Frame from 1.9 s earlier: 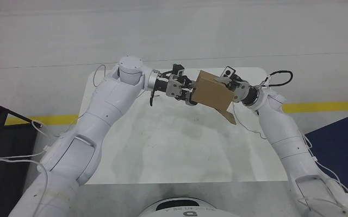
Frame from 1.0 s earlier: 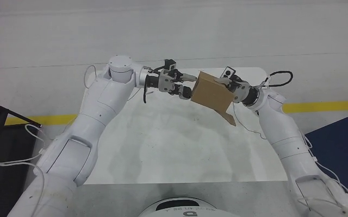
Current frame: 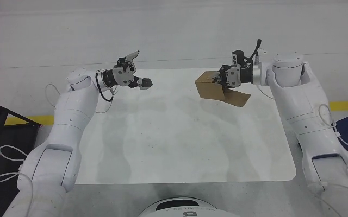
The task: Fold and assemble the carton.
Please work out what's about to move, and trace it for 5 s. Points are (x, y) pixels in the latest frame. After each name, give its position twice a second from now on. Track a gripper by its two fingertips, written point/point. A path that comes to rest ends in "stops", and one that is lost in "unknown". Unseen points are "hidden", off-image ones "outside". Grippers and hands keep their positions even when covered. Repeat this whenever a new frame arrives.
brown cardboard carton: (219, 88) (226, 99) (231, 104) (218, 110) (216, 109) (216, 108) (215, 108) (212, 106) (210, 103) stops
robot's right gripper: (207, 77)/(207, 78) (207, 87)/(207, 87) (215, 108)/(215, 108) (204, 117)/(212, 115) (190, 99)/(218, 91) (220, 101)/(249, 96) (211, 110)/(230, 111) (204, 89)/(222, 91) (201, 73)/(221, 77) (223, 99)/(240, 104) (218, 106)/(231, 111)

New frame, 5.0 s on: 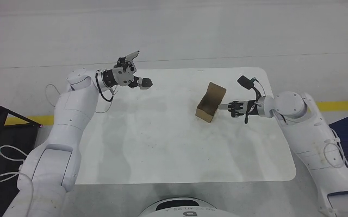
robot's left gripper: (152, 85)/(138, 51) (152, 85)/(138, 51) (152, 85)/(138, 51) (152, 85)/(138, 51) (152, 85)/(138, 51) (152, 85)/(138, 51) (157, 96)/(155, 66) (155, 110)/(167, 86) (166, 108)/(191, 95) (170, 108)/(195, 98) (174, 106)/(197, 99)
robot's right gripper: (218, 106)/(231, 111) (214, 106)/(226, 110) (210, 107)/(221, 109) (210, 107)/(221, 108) (216, 104)/(217, 104) (208, 102)/(214, 103) (197, 99)/(212, 104) (202, 98)/(214, 104) (204, 97)/(212, 104) (211, 97)/(218, 105) (205, 98)/(212, 106)

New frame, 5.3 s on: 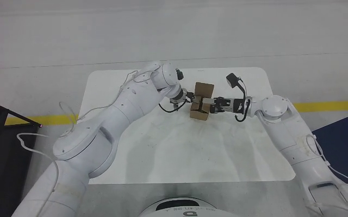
brown cardboard carton: (202, 101) (200, 98) (198, 96) (197, 96) (197, 95) (197, 95) (197, 96) (198, 98) (199, 100) stops
robot's left gripper: (175, 107)/(200, 101) (183, 105)/(195, 104) (189, 101)/(190, 101) (186, 99)/(192, 99) (159, 100)/(185, 90) (162, 90)/(185, 73) (171, 94)/(194, 76) (171, 100)/(198, 88) (171, 105)/(199, 99) (171, 107)/(200, 102) (172, 107)/(201, 102)
robot's right gripper: (203, 99)/(210, 106) (203, 99)/(209, 107) (203, 100)/(209, 107) (201, 104)/(209, 107) (201, 102)/(211, 104) (196, 110)/(215, 106) (196, 114)/(216, 109) (198, 108)/(214, 105) (197, 113)/(210, 110) (201, 105)/(216, 105) (201, 107)/(216, 106)

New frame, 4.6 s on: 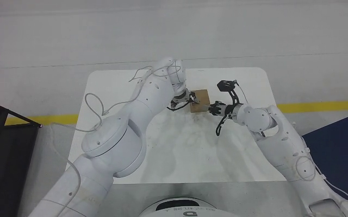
robot's left gripper: (171, 107)/(200, 102) (172, 107)/(201, 102) (172, 108)/(201, 103) (172, 108)/(201, 103) (172, 103)/(199, 92) (176, 100)/(199, 81) (174, 96)/(195, 75) (174, 96)/(195, 75) (175, 86)/(190, 63) (182, 94)/(197, 71) (179, 98)/(196, 77)
robot's right gripper: (200, 107)/(215, 106) (201, 106)/(216, 106) (202, 105)/(215, 105) (200, 107)/(213, 106) (204, 103)/(214, 103) (201, 99)/(212, 98) (201, 102)/(210, 100) (197, 97)/(214, 97) (200, 95)/(218, 96) (202, 96)/(217, 100) (206, 94)/(216, 100)

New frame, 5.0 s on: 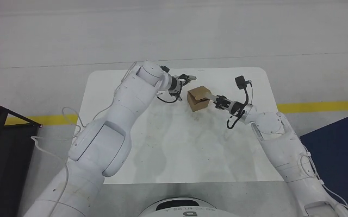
brown cardboard carton: (200, 98) (199, 99) (201, 101) (203, 103) (203, 104) (203, 105) (203, 106) (204, 107) stops
robot's left gripper: (179, 98)/(196, 77) (169, 108)/(190, 89) (168, 111)/(190, 93) (168, 118)/(193, 103) (167, 110)/(190, 93) (172, 114)/(195, 98) (173, 114)/(197, 99) (175, 115)/(199, 99) (175, 116)/(199, 100) (175, 116)/(198, 100) (179, 110)/(202, 93)
robot's right gripper: (206, 94)/(216, 100) (206, 94)/(215, 100) (206, 94)/(215, 100) (208, 92)/(213, 100) (214, 86)/(219, 94) (202, 100)/(211, 101) (196, 98)/(205, 99) (211, 95)/(221, 96) (204, 103)/(215, 101) (199, 103)/(211, 100) (200, 100)/(212, 97)

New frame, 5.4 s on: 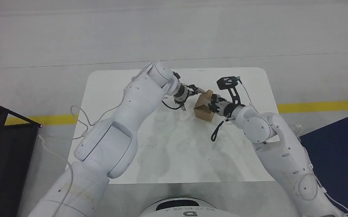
robot's left gripper: (182, 108)/(205, 91) (185, 108)/(208, 92) (185, 110)/(209, 95) (185, 110)/(210, 96) (185, 110)/(210, 95) (193, 92)/(215, 78) (187, 93)/(210, 85) (188, 95)/(211, 91) (188, 98)/(211, 96) stops
robot's right gripper: (202, 100)/(211, 98) (205, 102)/(212, 101) (210, 103)/(217, 103) (216, 102)/(223, 103) (214, 101)/(220, 102) (214, 99)/(221, 101) (215, 98)/(221, 100) (218, 98)/(224, 100) (216, 99)/(221, 100) (214, 100)/(219, 101) (211, 101)/(216, 102)

